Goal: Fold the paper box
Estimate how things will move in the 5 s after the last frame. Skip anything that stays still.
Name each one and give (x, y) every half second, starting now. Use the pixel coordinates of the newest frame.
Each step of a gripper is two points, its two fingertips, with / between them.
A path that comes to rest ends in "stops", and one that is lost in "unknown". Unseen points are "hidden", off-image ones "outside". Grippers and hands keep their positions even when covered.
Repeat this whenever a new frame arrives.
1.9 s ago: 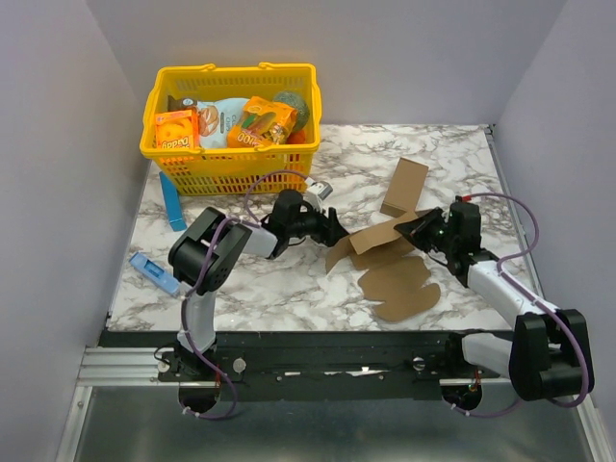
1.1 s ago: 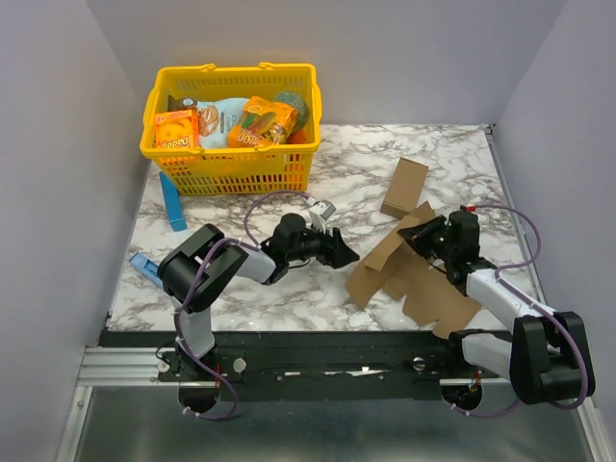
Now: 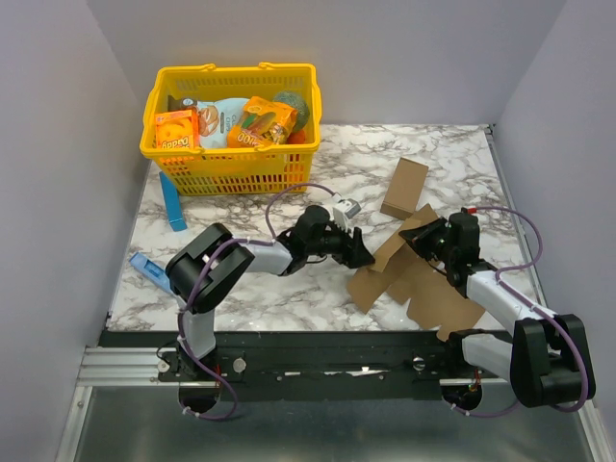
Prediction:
unfolded brown cardboard box: (411, 271) (417, 270) (420, 269) (422, 269) (420, 267) (383, 255) (374, 267) (369, 272) (364, 267) (353, 251) (348, 246)
closed brown cardboard box: (404, 188) (404, 188) (404, 188) (404, 188) (404, 188) (397, 182) (397, 182) (397, 182) (397, 182) (390, 171) (386, 164)
robot's left gripper: (364, 252)/(375, 260) (371, 258)/(380, 265) (372, 262)/(384, 271) (377, 273)/(383, 277) (382, 270)/(382, 270) (342, 250)/(342, 250) (329, 255)/(329, 255) (327, 254)/(327, 254) (323, 252)/(323, 252) (319, 244)/(319, 244) (308, 240)/(308, 240)
robot's right gripper: (403, 233)/(403, 233) (402, 233)/(403, 233) (402, 233)/(403, 234) (402, 234)/(402, 234) (397, 228)/(403, 236) (380, 230)/(391, 230) (343, 238)/(354, 233) (327, 241)/(339, 237) (337, 237)/(344, 235) (343, 236)/(349, 235) (357, 233)/(372, 237)

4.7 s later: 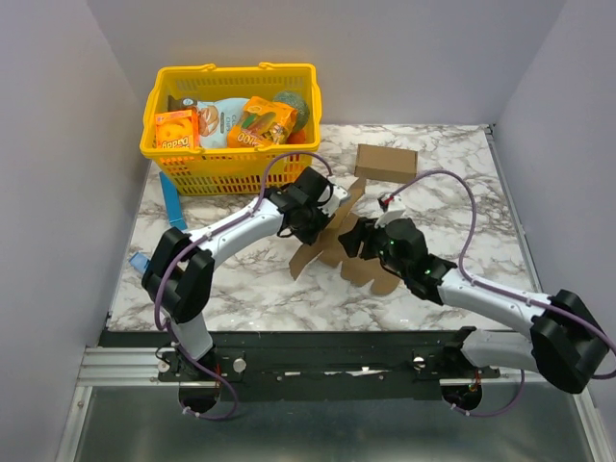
unfolded brown cardboard box: (346, 243) (349, 249) (352, 255) (352, 256) (352, 256) (354, 256) (357, 256) (361, 254) (369, 257) (377, 259) (378, 261)
robot's left gripper: (314, 241)/(314, 241) (308, 241)/(308, 241) (313, 247)/(313, 247) (313, 249)/(313, 249) (314, 250)/(314, 250) (312, 228)/(323, 243) (285, 210)/(310, 224) (279, 248)/(304, 258) (294, 256)/(318, 269) (317, 260)/(339, 272) (312, 250)/(338, 257)
robot's right gripper: (340, 236)/(358, 233) (356, 236)/(366, 244) (349, 226)/(354, 236) (350, 225)/(354, 233) (352, 227)/(353, 228) (355, 230)/(355, 230) (359, 227)/(359, 227) (361, 229)/(361, 229) (363, 228)/(363, 228) (366, 226)/(366, 226) (368, 227)/(368, 227)

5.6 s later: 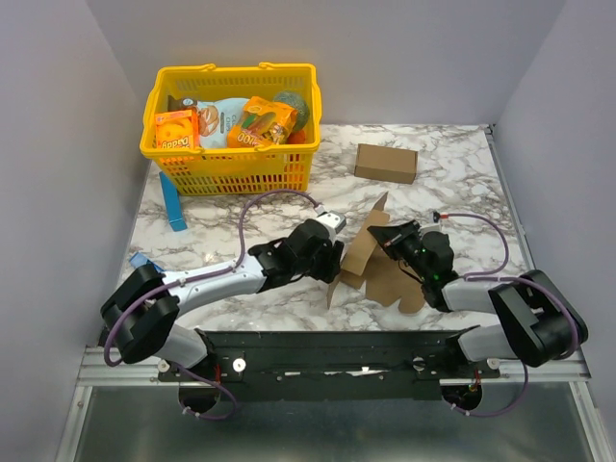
unfolded brown cardboard box: (377, 262) (374, 264) (354, 263) (349, 270) (349, 274) (334, 280) (342, 276) (343, 273) (346, 274) (350, 276) (353, 277)
robot's left gripper: (326, 263)/(340, 270) (328, 260)/(328, 260) (310, 237)/(310, 237) (303, 248)/(303, 248) (304, 251)/(304, 251) (303, 234)/(311, 250) (275, 204)/(303, 216) (273, 206)/(301, 209) (283, 202)/(308, 204) (298, 205)/(319, 211) (311, 221)/(330, 229)
robot's right gripper: (371, 228)/(371, 228) (370, 213)/(382, 221) (363, 228)/(383, 208) (350, 243)/(362, 214) (342, 242)/(345, 223) (344, 233)/(344, 233) (359, 232)/(359, 232) (361, 229)/(361, 229) (362, 230)/(362, 230) stops

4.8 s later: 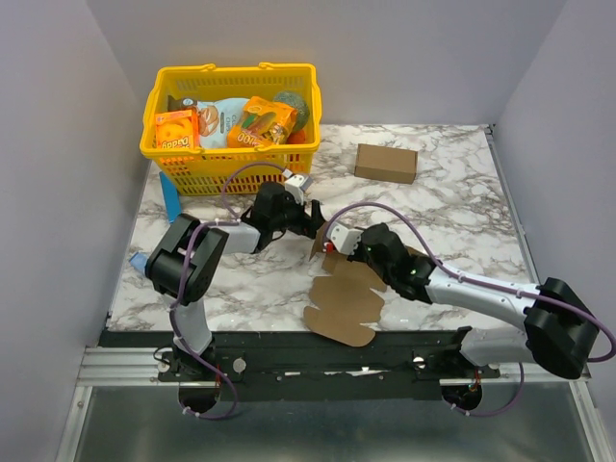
unfolded brown cardboard box: (352, 277) (355, 277) (358, 277) (359, 273) (356, 259) (358, 263) (359, 269) (353, 256) (352, 253) (355, 255) (359, 256)
robot's left gripper: (312, 217)/(330, 226) (319, 232)/(338, 241) (321, 241)/(341, 250) (322, 234)/(343, 243) (313, 216)/(335, 225) (310, 223)/(331, 233) (306, 230)/(327, 238) (303, 214)/(325, 221) (304, 221)/(324, 230) (309, 228)/(328, 239) (317, 232)/(336, 243)
robot's right gripper: (364, 233)/(364, 233) (364, 236)/(364, 236) (364, 236)/(364, 236) (366, 226)/(366, 226) (364, 213)/(364, 213) (360, 223)/(360, 223) (357, 230)/(357, 230) (352, 212)/(352, 212) (354, 217)/(354, 217) stops

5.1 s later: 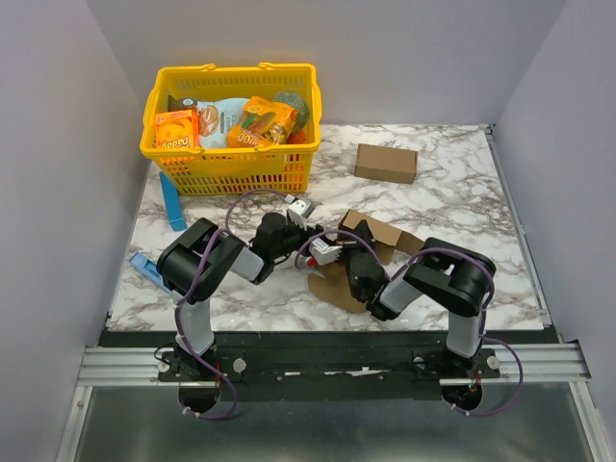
unfolded brown cardboard box: (360, 256) (359, 255) (356, 254) (351, 257) (350, 260) (341, 259) (332, 258) stops
robot's left gripper: (319, 231)/(337, 243) (322, 233)/(341, 247) (322, 234)/(342, 249) (322, 225)/(343, 240) (331, 231)/(339, 237) (327, 230)/(328, 230) (315, 228)/(315, 228) (313, 230)/(314, 230) (313, 231)/(314, 231) (307, 234)/(314, 237) (308, 233)/(316, 236)
robot's right gripper: (359, 220)/(359, 220) (364, 222)/(364, 222) (359, 216)/(359, 216) (352, 220)/(352, 220) (350, 223)/(350, 223) (349, 226)/(357, 218) (353, 221)/(372, 211) (339, 204)/(353, 202) (316, 211)/(326, 209) (313, 215)/(322, 213) (319, 219)/(327, 217)

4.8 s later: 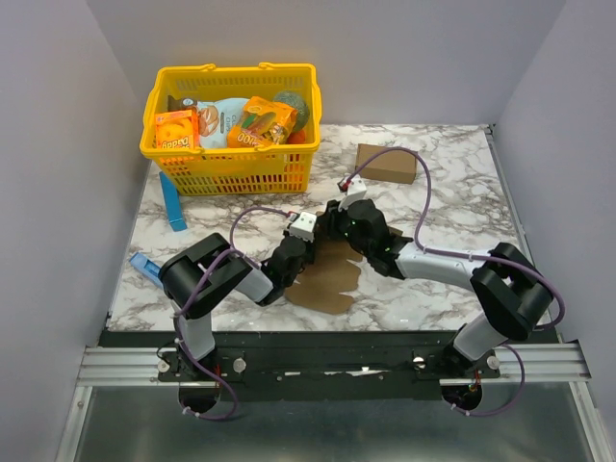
robot's left gripper: (306, 233)/(315, 236) (310, 232)/(318, 235) (307, 236)/(321, 241) (315, 232)/(320, 234) (315, 232)/(317, 232) (311, 231)/(312, 231) (311, 231)/(311, 231) (303, 233)/(311, 235) (286, 233)/(315, 240) (274, 222)/(303, 223) (293, 217)/(313, 215)
robot's right gripper: (318, 219)/(326, 217) (320, 220)/(327, 217) (318, 221)/(326, 219) (318, 221)/(327, 219) (319, 223)/(329, 220) (323, 222)/(331, 221) (326, 226)/(344, 223) (352, 232)/(371, 230) (350, 226)/(369, 223) (348, 224)/(365, 220) (343, 226)/(357, 221)

